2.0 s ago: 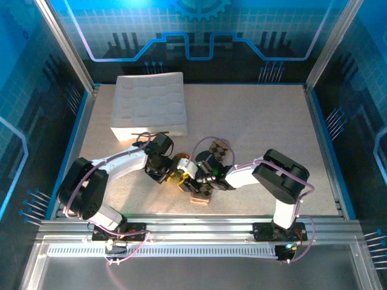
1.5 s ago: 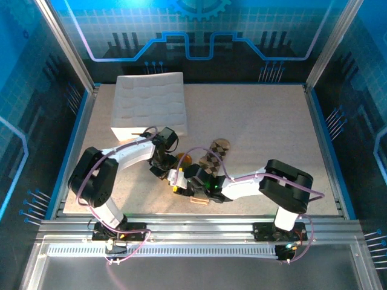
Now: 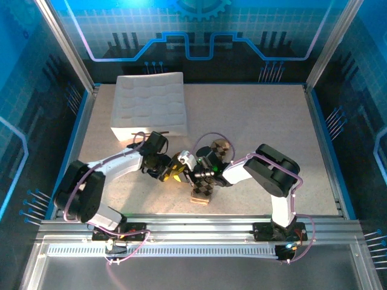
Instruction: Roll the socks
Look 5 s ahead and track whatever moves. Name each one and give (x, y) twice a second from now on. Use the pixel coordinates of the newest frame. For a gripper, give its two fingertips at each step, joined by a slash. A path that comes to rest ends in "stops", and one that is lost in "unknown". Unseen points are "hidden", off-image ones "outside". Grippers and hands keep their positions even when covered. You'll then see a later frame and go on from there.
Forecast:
mustard brown sock: (177, 167) (179, 166) (179, 166) (179, 166) (178, 166) (180, 166) (175, 169) (173, 174) stops
robot's left gripper: (168, 176)/(174, 169) (172, 176)/(176, 171) (172, 176)/(177, 171) (168, 178)/(176, 168) (163, 172)/(172, 160) (170, 173)/(178, 165) (168, 173)/(172, 170) (164, 182)/(168, 179) (166, 181)/(169, 179) stops
robot's right gripper: (178, 176)/(179, 175) (182, 185)/(186, 176) (178, 178)/(182, 168) (178, 173)/(178, 173) (181, 173)/(181, 173) (183, 173)/(183, 173) (177, 172)/(177, 172) (177, 186)/(179, 178) (181, 187)/(187, 176) (171, 185)/(177, 173) (173, 179)/(173, 178)

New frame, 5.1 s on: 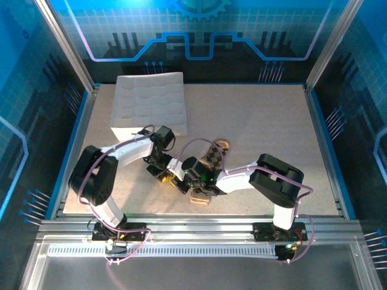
mustard brown sock: (173, 173) (174, 172) (175, 171) (177, 171) (178, 172) (176, 170) (174, 169) (173, 168) (174, 171) (172, 162) (169, 134)
robot's left gripper: (165, 179)/(170, 174) (160, 174)/(168, 162) (165, 180)/(173, 169) (171, 175)/(176, 171) (172, 173)/(176, 170) (169, 173)/(174, 168) (160, 177)/(173, 160) (167, 175)/(181, 159) (171, 176)/(177, 170) (167, 168)/(171, 164) (163, 126)/(168, 121)
robot's right gripper: (173, 178)/(174, 178) (176, 177)/(176, 177) (180, 174)/(180, 174) (181, 174)/(184, 171) (181, 181)/(186, 170) (179, 174)/(179, 173) (180, 175)/(180, 174) (180, 175)/(180, 175) (180, 175)/(180, 175) (185, 174)/(191, 166) (205, 151)/(212, 146)

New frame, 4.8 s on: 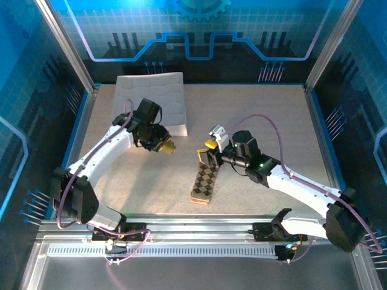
mustard brown sock: (167, 145) (172, 117) (174, 120) (177, 123) stops
brown argyle sock: (209, 171) (209, 171) (209, 171) (209, 171) (209, 171) (209, 171) (209, 171) (209, 171) (198, 166) stops
robot's left gripper: (164, 145)/(168, 141) (165, 112)/(170, 110) (171, 116)/(176, 114) (170, 123)/(176, 121) (165, 124)/(181, 117) (169, 121)/(177, 116) (191, 168)/(197, 164) (207, 167)/(213, 164) (192, 161)/(199, 156) (181, 164)/(187, 157) (182, 180)/(187, 176)
robot's right gripper: (199, 151)/(206, 144) (210, 147)/(218, 142) (215, 147)/(223, 142) (214, 149)/(222, 144) (213, 151)/(221, 146) (215, 154)/(220, 151) (211, 198)/(216, 188) (211, 183)/(217, 175) (202, 195)/(204, 181) (197, 202)/(195, 191) (193, 195)/(192, 187)

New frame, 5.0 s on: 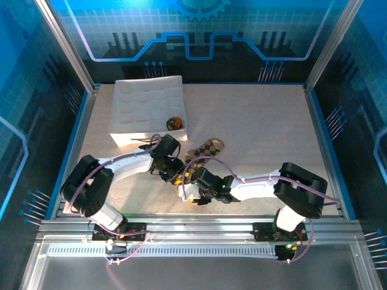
brown argyle sock: (197, 166) (197, 165) (198, 164) (199, 163) (201, 162) (201, 161) (202, 160) (201, 159) (199, 157) stops
robot's left gripper: (182, 180)/(187, 176) (182, 184)/(186, 180) (169, 181)/(179, 172) (178, 178)/(185, 172) (184, 180)/(189, 176) (188, 180)/(191, 177) (189, 179)/(192, 176) (188, 177)/(190, 174) (173, 173)/(182, 162) (178, 183)/(184, 176) (178, 183)/(184, 176)
robot's right gripper: (193, 195)/(192, 187) (191, 192)/(191, 192) (194, 188)/(194, 188) (194, 185)/(194, 185) (195, 184)/(195, 184) (197, 185)/(200, 182) (196, 187)/(199, 177) (194, 179)/(195, 177) (193, 178)/(193, 178) stops

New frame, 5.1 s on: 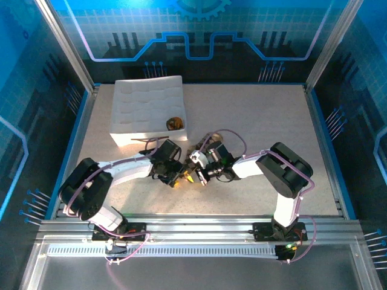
brown argyle sock: (198, 156) (198, 156) (198, 156) (193, 161) (188, 165) stops
robot's left gripper: (178, 181)/(185, 173) (179, 176)/(185, 169) (181, 177)/(183, 175) (175, 189)/(176, 189) (175, 189)/(175, 189) (175, 189)/(175, 189) (164, 189)/(172, 177) (163, 187)/(168, 181) (171, 189)/(176, 182) stops
robot's right gripper: (191, 178)/(191, 178) (191, 178)/(191, 178) (191, 178)/(191, 178) (187, 192)/(188, 189) (191, 198)/(192, 188) (185, 191)/(186, 186) (185, 187)/(185, 187) (184, 187)/(184, 187) (186, 187)/(186, 187) (192, 188)/(194, 184) (191, 195)/(191, 186)

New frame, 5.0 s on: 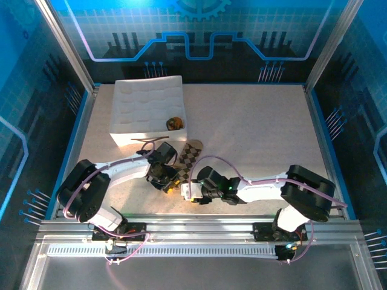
brown argyle sock: (186, 165) (185, 165) (181, 165) (179, 165) stops
robot's left gripper: (171, 189)/(176, 184) (171, 189)/(175, 184) (161, 188)/(171, 178) (161, 190)/(170, 179) (164, 191)/(169, 182) (167, 188)/(167, 187) (167, 187)/(167, 187) (167, 187)/(167, 187) (155, 185)/(161, 173) (161, 190)/(167, 177) (168, 182)/(168, 181)
robot's right gripper: (191, 195)/(191, 186) (186, 186)/(186, 183) (183, 184)/(183, 184) (181, 186)/(181, 186) (181, 186)/(181, 186) (185, 191)/(187, 186) (187, 192)/(187, 180) (180, 189)/(179, 183) (178, 185)/(178, 185) stops

